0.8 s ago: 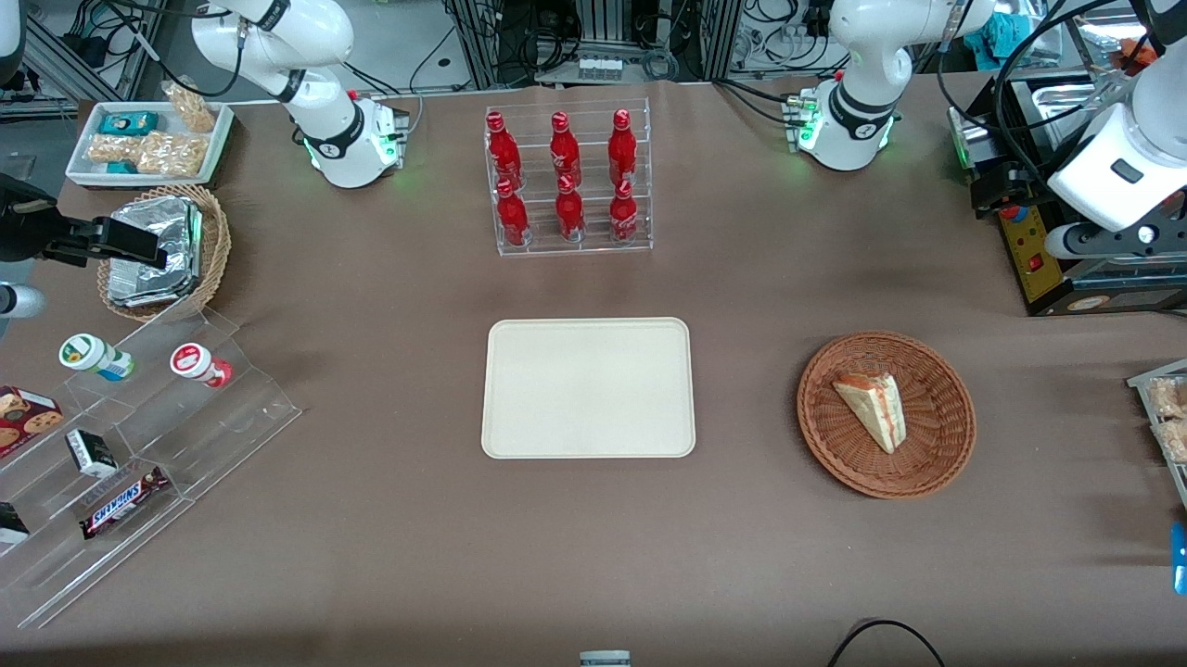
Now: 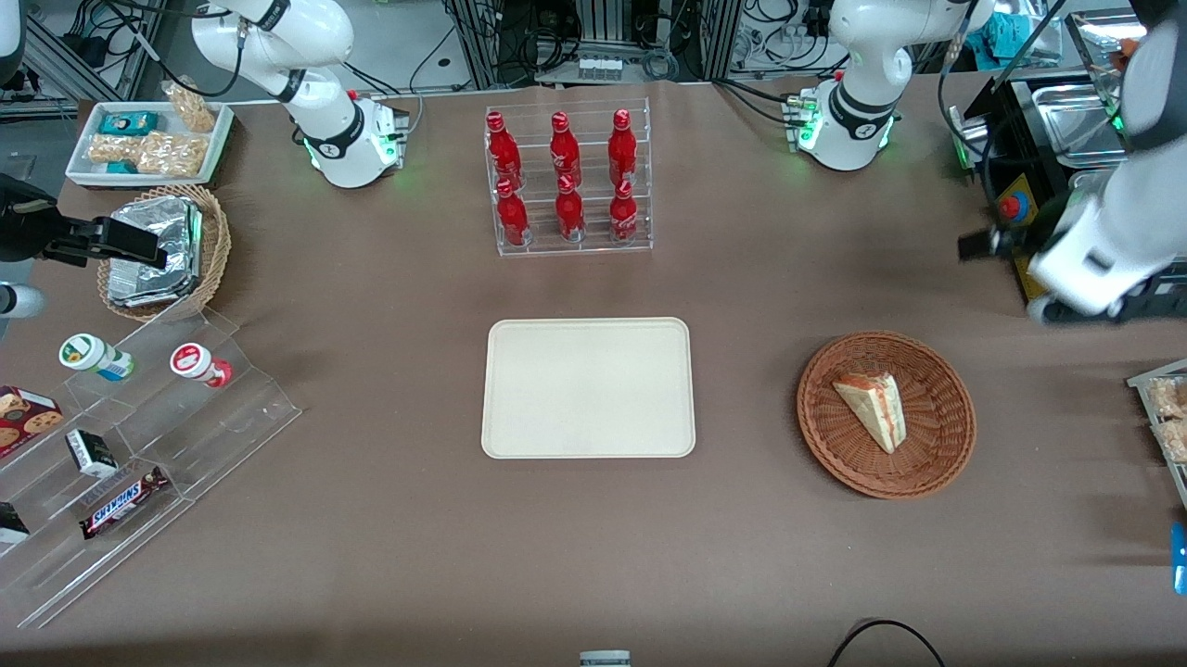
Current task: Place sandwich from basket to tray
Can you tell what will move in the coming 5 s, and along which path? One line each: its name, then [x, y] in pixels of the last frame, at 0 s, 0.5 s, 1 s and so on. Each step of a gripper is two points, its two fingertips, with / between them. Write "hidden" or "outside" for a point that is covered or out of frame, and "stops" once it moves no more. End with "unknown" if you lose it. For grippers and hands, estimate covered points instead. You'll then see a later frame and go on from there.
triangular sandwich: [874, 408] [874, 408] [874, 408] [874, 408] [876, 409] [824, 408] [684, 392] [612, 386] [603, 387] stops
gripper: [966, 258]/[1042, 250] [898, 364]/[956, 352] [866, 392]/[911, 370] [857, 394]/[895, 366] [860, 394]/[877, 379] [833, 387]/[840, 383] [671, 357]/[678, 355] [599, 357]/[608, 356] [601, 370]/[640, 363] [716, 355]/[776, 338] [922, 285]/[994, 274]

